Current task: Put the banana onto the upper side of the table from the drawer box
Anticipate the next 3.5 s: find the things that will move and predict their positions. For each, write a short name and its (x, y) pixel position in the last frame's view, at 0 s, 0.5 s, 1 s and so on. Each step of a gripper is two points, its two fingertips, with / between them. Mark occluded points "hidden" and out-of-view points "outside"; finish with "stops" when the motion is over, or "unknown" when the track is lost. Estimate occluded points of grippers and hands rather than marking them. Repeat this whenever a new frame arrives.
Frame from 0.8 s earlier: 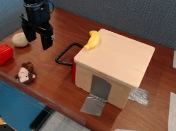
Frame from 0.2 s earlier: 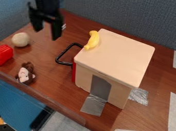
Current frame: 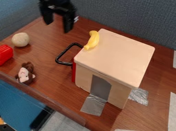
yellow toy banana: (93, 40) (93, 40) (93, 40) (92, 40) (86, 31) (76, 23) (76, 34) (71, 34)
black robot gripper: (49, 24)/(67, 32) (73, 27)/(92, 37) (88, 34)/(105, 44) (91, 39)/(102, 46) (87, 31)/(95, 36) (76, 23)/(83, 28) (76, 35)/(83, 38) (71, 34)/(79, 37)

